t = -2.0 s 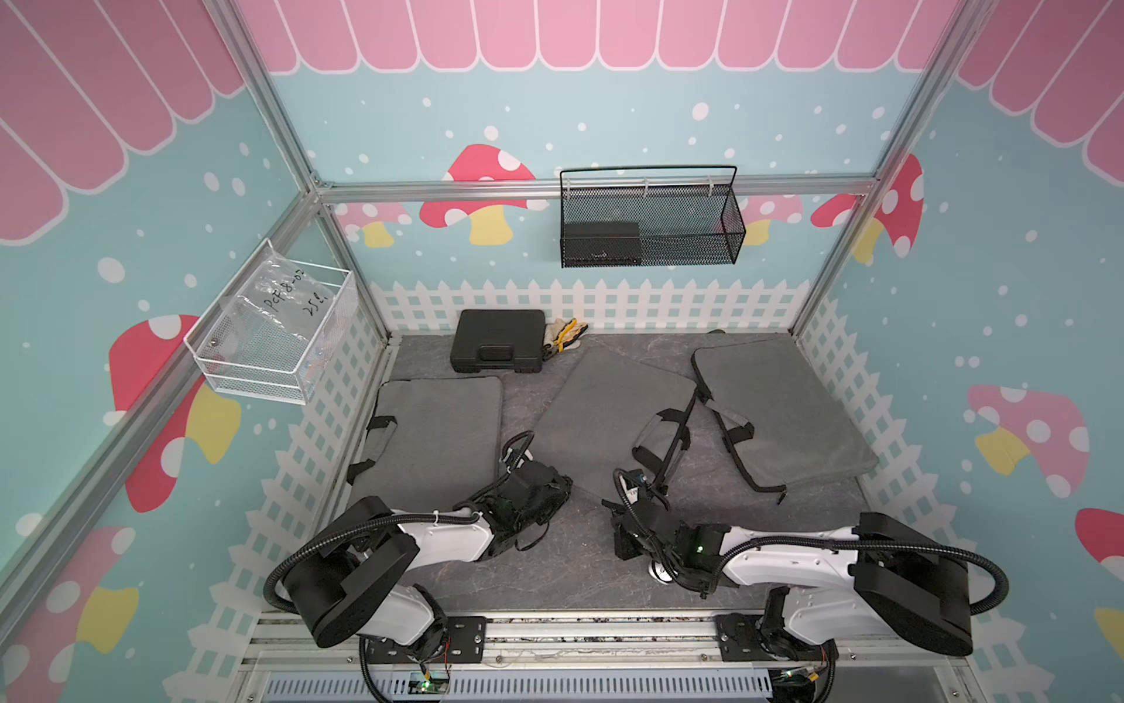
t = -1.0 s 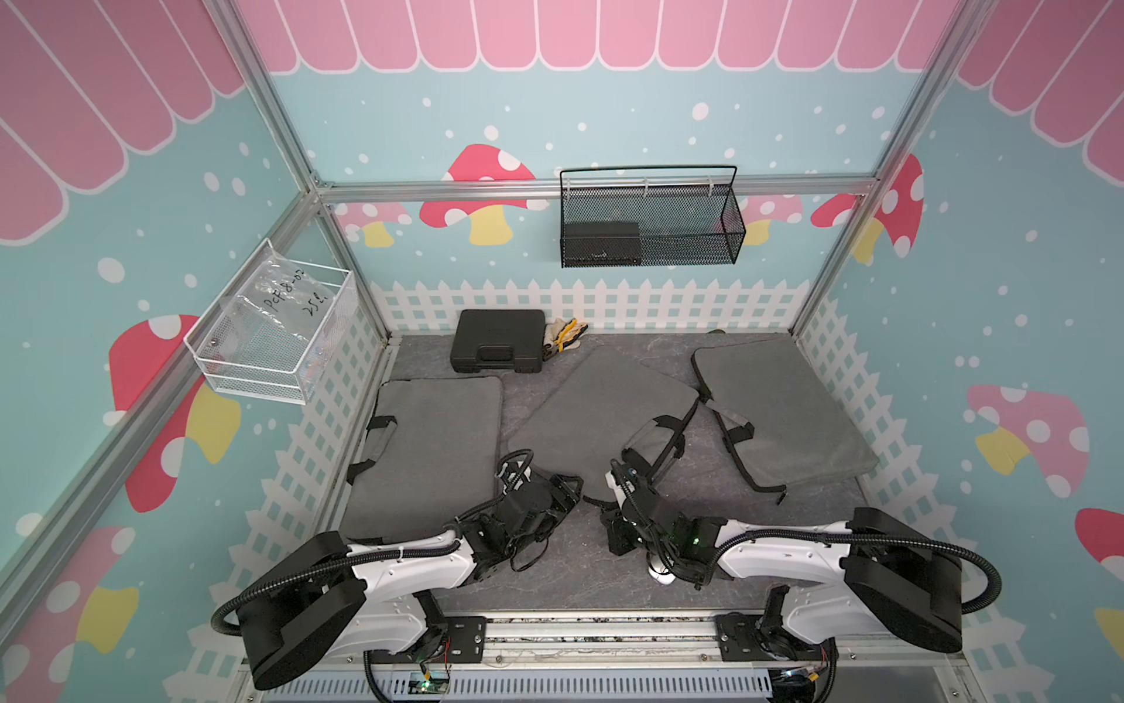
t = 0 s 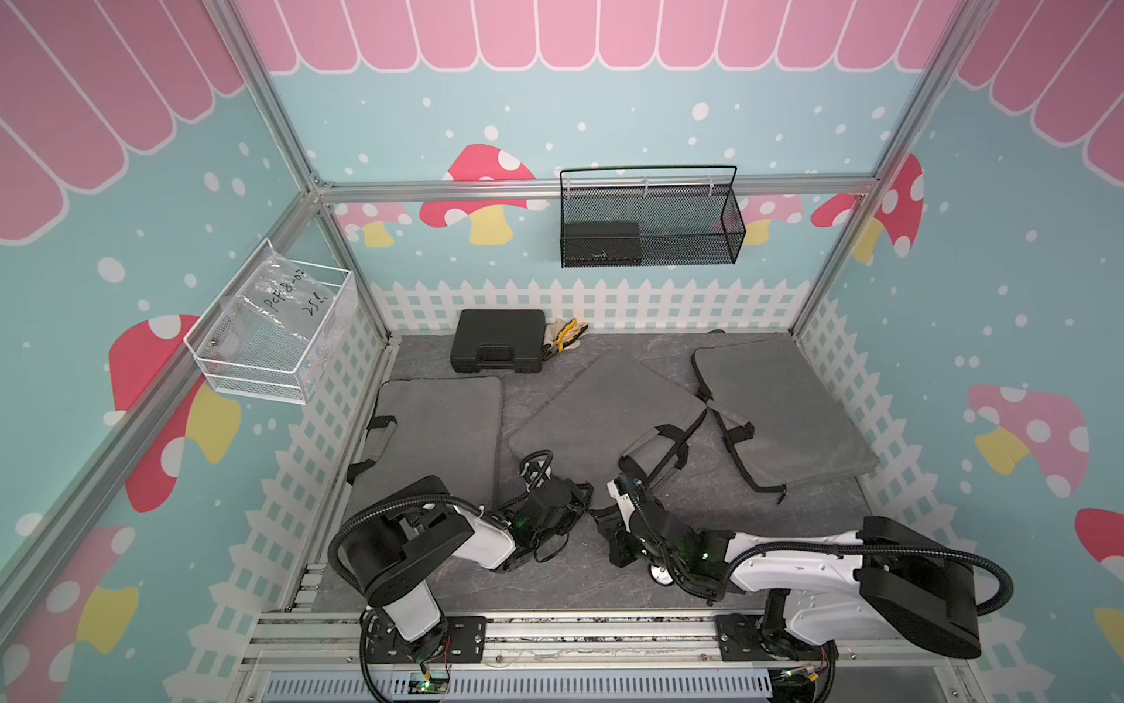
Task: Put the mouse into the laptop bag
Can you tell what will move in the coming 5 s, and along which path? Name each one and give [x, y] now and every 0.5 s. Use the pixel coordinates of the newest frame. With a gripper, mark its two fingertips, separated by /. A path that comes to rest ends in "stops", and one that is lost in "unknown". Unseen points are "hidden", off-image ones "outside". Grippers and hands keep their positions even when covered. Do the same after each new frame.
robot's left gripper: [589, 490]/[590, 489] [590, 486]/[591, 484] [573, 486]/[587, 466] [556, 487]/[580, 459] [515, 495]/[540, 465] [500, 501]/[524, 470] [501, 501]/[524, 470] [504, 503]/[528, 472] [524, 510]/[551, 483] [525, 492]/[552, 466] [523, 490]/[552, 466]
robot's right gripper: [600, 531]/[600, 531] [611, 525]/[611, 525] [609, 534]/[628, 528] [594, 538]/[622, 534] [593, 522]/[618, 523] [578, 520]/[596, 520] [572, 519]/[593, 520] [583, 520]/[584, 520] [586, 520]/[586, 520] [587, 513]/[605, 512] [607, 484]/[625, 485]

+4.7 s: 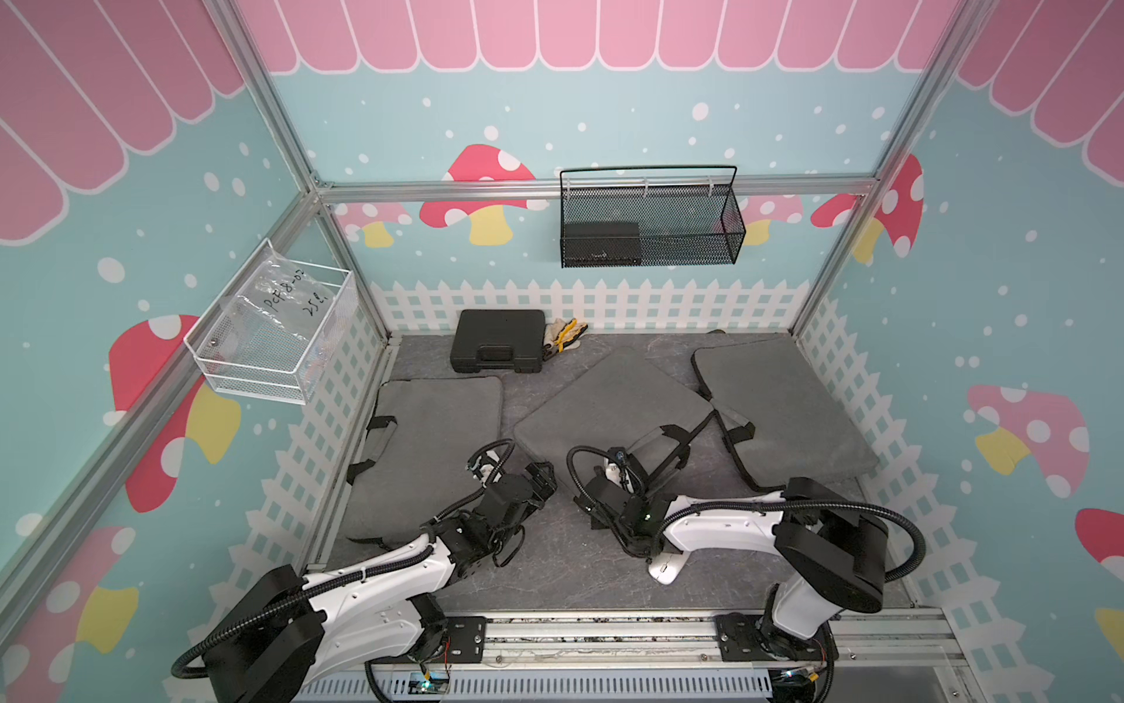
robot's right gripper: [596, 498]/[614, 497] [616, 480]/[634, 482] [634, 476]/[656, 479] [619, 513]/[653, 515] [600, 506]/[630, 511] [609, 510]/[625, 513] [612, 513]/[617, 514] [607, 523]/[616, 523] [600, 532]/[613, 532] stops

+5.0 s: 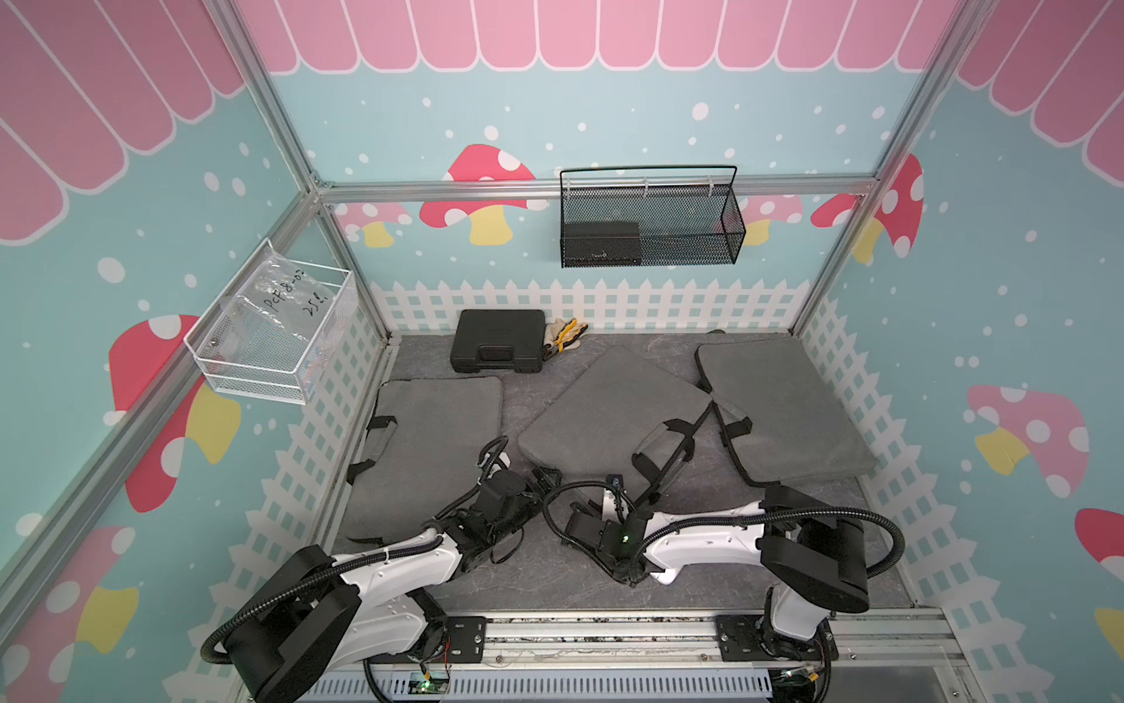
grey laptop bag with black handles: [613, 422] [613, 422] [613, 422] [612, 422] [611, 423] [608, 425] [599, 429] [595, 430] [603, 428] [611, 425] [588, 431]
robot's left gripper: [534, 497]/[561, 475] [534, 497]/[561, 474] [542, 500]/[570, 479] [589, 502]/[615, 487] [598, 490]/[599, 489] [591, 484]/[592, 483] [572, 478]/[573, 478] [546, 477]/[547, 476] [538, 467]/[539, 466] [509, 433]/[533, 408] [526, 455]/[557, 434]
robot's right gripper: [600, 530]/[618, 531] [606, 527]/[619, 528] [612, 527]/[612, 527] [614, 530]/[614, 530] [612, 522]/[612, 522] [639, 500]/[639, 500] [651, 476]/[651, 476] [686, 460]/[686, 460] [703, 463]/[703, 463] [700, 469]/[700, 469] [650, 493]/[650, 493]

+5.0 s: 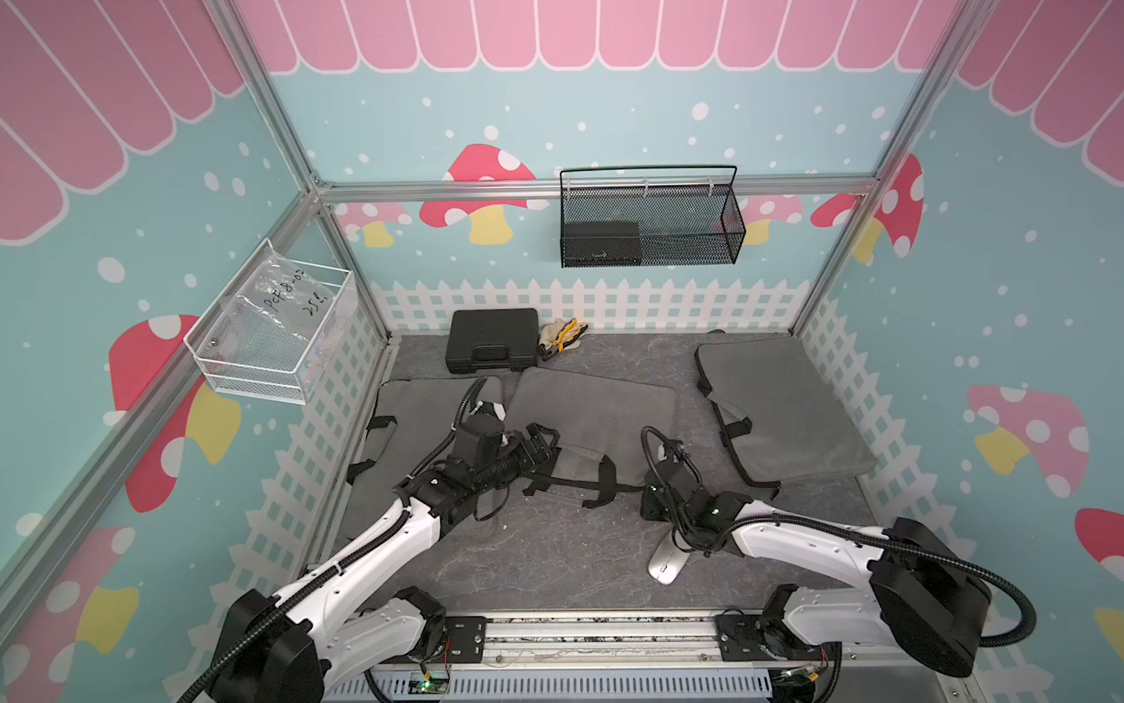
grey laptop bag with black handles: [588, 431] [560, 436] [569, 434] [595, 422] [599, 420] [599, 420] [600, 418] [601, 417] [597, 418] [590, 421] [580, 429]
robot's left gripper: [526, 455]/[557, 434] [545, 505]/[572, 482] [572, 493]/[603, 474] [569, 470]/[602, 451] [557, 504]/[590, 487] [580, 512]/[608, 494] [609, 493]/[609, 493] [607, 488]/[607, 487] [591, 489]/[593, 487] [549, 482]/[569, 470] [515, 474]/[543, 456]
robot's right gripper: [650, 493]/[650, 493] [597, 515]/[597, 515] [620, 518]/[620, 518] [601, 516]/[601, 516] [598, 519]/[598, 519] [603, 520]/[603, 520] [607, 523]/[607, 523] [626, 516]/[626, 516] [629, 502]/[653, 503] [654, 443]/[691, 453] [641, 410]/[671, 416]

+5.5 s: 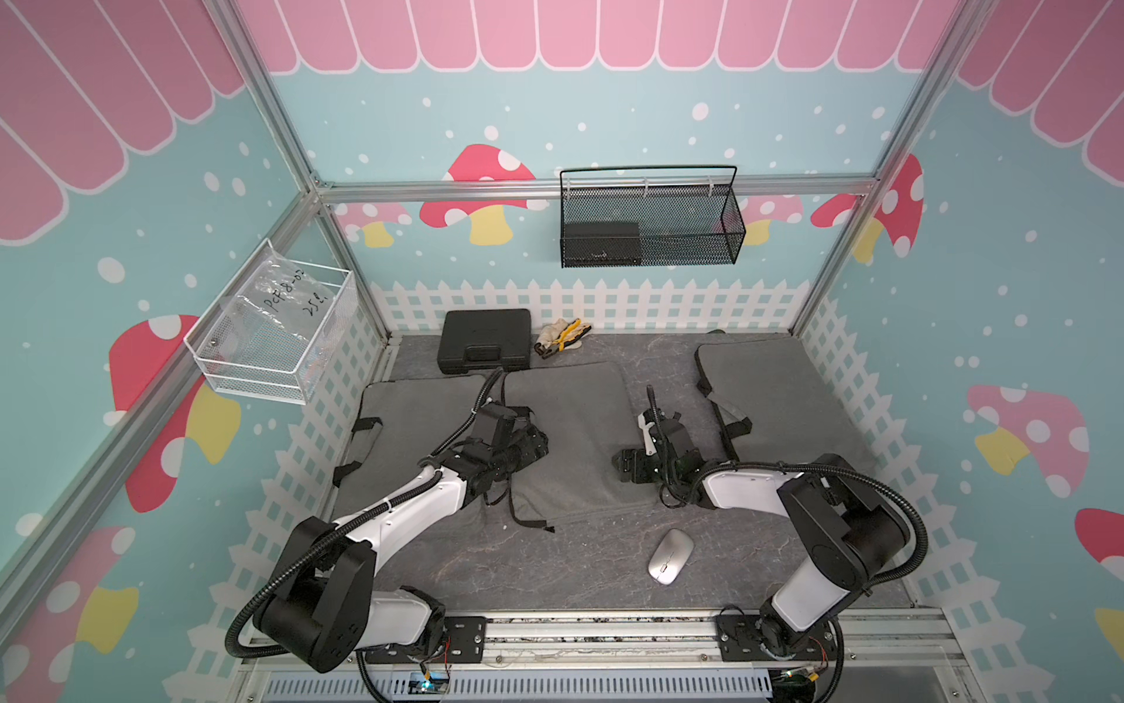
grey laptop bag with black handles: [571, 436] [565, 438] [548, 445] stops
grey laptop bag with black handles: [782, 408] [782, 408] [782, 408] [782, 408] [782, 408] [781, 406] [780, 404] [773, 406] [757, 411] [743, 415] [743, 415]
robot's left gripper: [518, 455]/[546, 439] [519, 459]/[548, 444] [500, 454]/[532, 437] [481, 435]/[518, 415] [564, 438]/[604, 432] [677, 456]/[714, 453] [723, 479]/[757, 474] [747, 476]/[756, 475] [698, 468]/[699, 468] [665, 462]/[681, 463] [652, 436]/[684, 439]
robot's right gripper: [615, 460]/[646, 460] [606, 469]/[636, 467] [583, 483]/[615, 478] [626, 463]/[663, 463] [714, 445]/[753, 461] [762, 456]/[796, 484] [770, 454]/[802, 483] [768, 452]/[800, 480] [727, 454]/[758, 471] [686, 482]/[718, 494] [688, 483]/[723, 498]

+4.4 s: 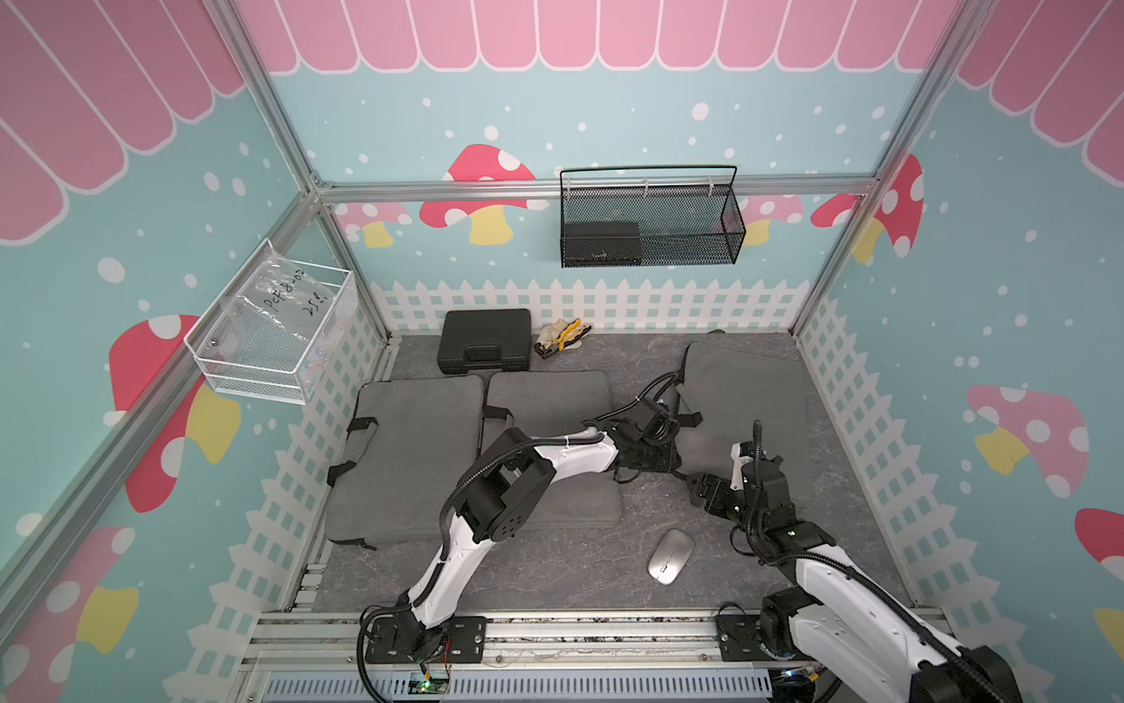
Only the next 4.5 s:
robot's left gripper: [668, 462]/[681, 462] [653, 440]/[685, 443] [644, 439]/[677, 442] [649, 437]/[682, 440] [642, 444]/[673, 447] [652, 446]/[680, 446] [676, 455]/[692, 454] [688, 466]/[698, 465] [680, 459]/[698, 455] [676, 417]/[698, 412]
robot's right gripper: [689, 478]/[722, 490] [687, 484]/[722, 499] [686, 486]/[722, 502] [679, 484]/[709, 493] [694, 493]/[699, 495] [696, 496]/[696, 496] [689, 495]/[689, 495] [677, 491]/[677, 491] [683, 494]/[683, 494] [703, 503]/[703, 503]

